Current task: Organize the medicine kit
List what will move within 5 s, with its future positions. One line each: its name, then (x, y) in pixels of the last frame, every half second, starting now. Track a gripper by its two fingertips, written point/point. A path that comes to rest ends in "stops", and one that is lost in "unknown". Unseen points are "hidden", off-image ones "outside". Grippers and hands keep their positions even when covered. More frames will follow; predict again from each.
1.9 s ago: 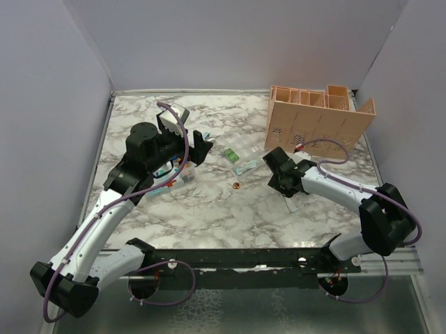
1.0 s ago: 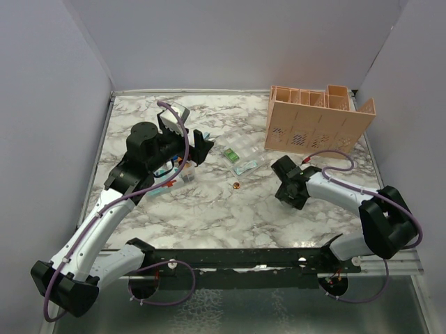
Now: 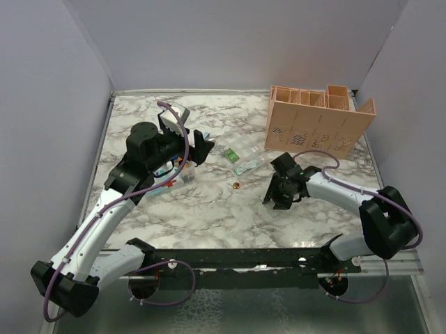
small pale sachet: (270, 208) (270, 208) (270, 208) (268, 207) (256, 186) (245, 164) (243, 168) (245, 168) (245, 168) (245, 168) hidden
robot's left gripper: (191, 130)/(214, 142) (191, 130)/(214, 142) (191, 130)/(214, 142) (191, 130)/(214, 142) (191, 130)/(214, 142) (191, 130)/(214, 142) (190, 130)/(213, 142) (190, 130)/(213, 142) (187, 128)/(211, 140) (172, 122)/(199, 129) (172, 123)/(199, 129)
robot's right gripper: (265, 202)/(274, 207) (263, 197)/(272, 199) (264, 200)/(271, 200) (266, 198)/(267, 198) (257, 168)/(258, 169) (251, 158)/(251, 158) (253, 163)/(253, 164) (251, 161)/(254, 166) (248, 157)/(253, 161) (243, 174)/(250, 175) (231, 185)/(242, 184)

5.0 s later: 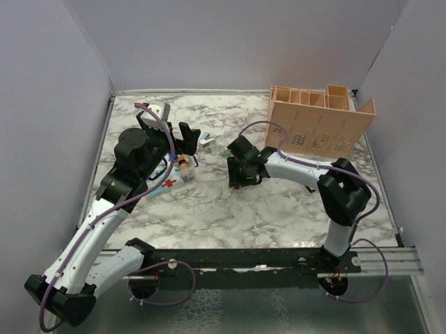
small round copper tin: (236, 186) (236, 186) (236, 186) (236, 186) hidden hidden hidden hidden hidden hidden (250, 150)
robot's right gripper: (231, 185)/(242, 184) (234, 188)/(244, 187) (233, 186)/(240, 185) (234, 185)/(240, 184) (238, 167)/(244, 167) (246, 146)/(252, 146) (251, 145)/(256, 145) (250, 145)/(255, 146) (251, 145)/(257, 146) (248, 146)/(256, 147) (243, 145)/(251, 145)

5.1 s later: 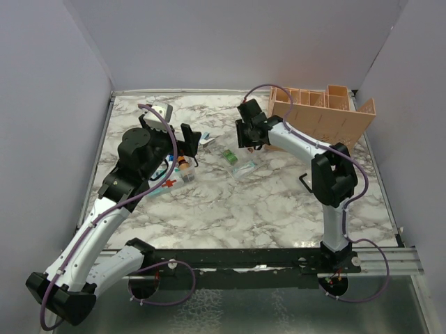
small pale sachet: (245, 168) (245, 168) (245, 168) (245, 168) (245, 168) (245, 170) (245, 174) (246, 175) (248, 172) (250, 166) (254, 162)
clear divided tray: (238, 155) (238, 155) (238, 155) (238, 155) (238, 155) (238, 156) (240, 159) (241, 160) (243, 156) (245, 150) (246, 146)
small green box: (229, 157) (229, 157) (229, 157) (228, 157) (228, 157) (229, 158) (230, 161) (231, 161) (232, 157) (234, 149) (236, 145)
teal and white packet: (245, 168) (245, 168) (245, 168) (245, 168) (245, 168) (245, 170) (245, 174) (246, 175) (248, 172) (250, 166) (254, 162)
clear first-aid box with red cross: (164, 167) (164, 167) (164, 167) (164, 167) (164, 167) (164, 167) (164, 167) (164, 167) (168, 166) (184, 164) (201, 167)
robot's left gripper: (173, 126)/(200, 132) (174, 126)/(201, 132) (174, 126)/(201, 132) (174, 126)/(201, 132) (174, 126)/(201, 132) (171, 128)/(198, 132) (129, 152)/(150, 142) (124, 175)/(140, 167) (134, 170)/(145, 166) (153, 166)/(161, 165) (172, 166)/(180, 167)
robot's right gripper: (240, 146)/(248, 145) (233, 153)/(241, 151) (235, 151)/(240, 149) (234, 154)/(241, 151) (232, 156)/(239, 153) (235, 155)/(238, 154) (239, 160)/(242, 159) (239, 159)/(242, 158) (240, 154)/(244, 153) (244, 151)/(248, 150) (245, 142)/(249, 141)

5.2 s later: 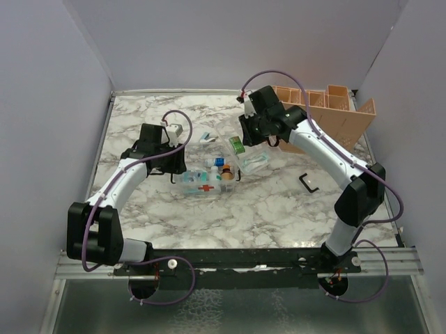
small pale sachet: (256, 161) (256, 157) (245, 159) (237, 161) (231, 163) (227, 165) (226, 165) stops
clear divided tray: (247, 145) (243, 142) (230, 147) (218, 151) (210, 156) (207, 159) (206, 160) stops
small green box: (237, 145) (233, 145) (224, 153) (216, 160) (211, 166) (209, 169) (207, 169) (206, 169) (206, 170) (206, 172) (207, 175)
teal and white packet: (256, 161) (256, 157) (245, 159) (237, 161) (231, 163) (227, 165) (226, 165) stops
robot's left gripper: (175, 167)/(186, 169) (167, 160)/(183, 161) (152, 144)/(168, 138) (126, 141)/(140, 131) (132, 144)/(146, 135) (135, 151)/(149, 141) (136, 152)/(150, 143) (138, 154)/(151, 145) stops
robot's right gripper: (245, 143)/(248, 141) (238, 140)/(241, 137) (225, 147)/(226, 144) (215, 156)/(216, 152) (208, 162)/(208, 159) (203, 163)/(203, 160) (202, 165)/(202, 162) (203, 161)/(203, 157) (203, 166)/(203, 162) stops

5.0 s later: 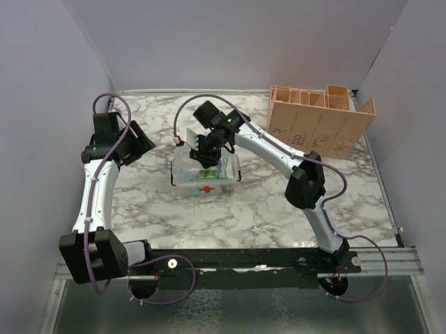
clear lid with black handle: (309, 182) (309, 182) (309, 182) (309, 182) (309, 182) (307, 183) (296, 185) (292, 186) stops
robot's left gripper: (141, 154)/(154, 145) (145, 152)/(159, 143) (161, 159)/(176, 153) (167, 161)/(178, 157) (169, 161)/(179, 156) (172, 164)/(181, 160) (171, 165)/(180, 161) (163, 152)/(178, 148) (157, 147)/(176, 143) (183, 148)/(200, 149) (193, 156)/(208, 156)
robot's right gripper: (204, 168)/(204, 161) (199, 161)/(200, 151) (229, 133)/(238, 126) (268, 152)/(279, 153) (305, 175)/(317, 181) (297, 182)/(309, 187) (284, 183)/(294, 189) (274, 182)/(295, 185) (270, 188)/(290, 186) (269, 190)/(288, 186) (273, 189)/(287, 186)

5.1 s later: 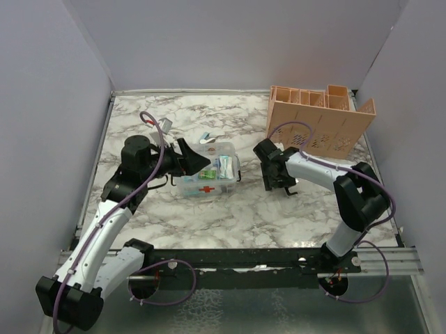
clear lid with black handle: (291, 186) (286, 188) (282, 190) (280, 191) (280, 191) (280, 191) (280, 191) (282, 191) stops
robot's left gripper: (196, 161)/(210, 160) (224, 181)/(238, 183) (243, 181)/(259, 184) (249, 181)/(265, 183) (248, 183)/(263, 185) (245, 183)/(260, 185) (245, 187)/(262, 190) (244, 192)/(262, 195) (247, 196)/(264, 200) stops
robot's right gripper: (272, 189)/(286, 186) (266, 185)/(280, 185) (264, 175)/(277, 178) (262, 174)/(280, 179) (261, 184)/(280, 187) (258, 185)/(276, 187) (262, 185)/(275, 186) (263, 179)/(274, 181) (262, 184)/(282, 188) stops

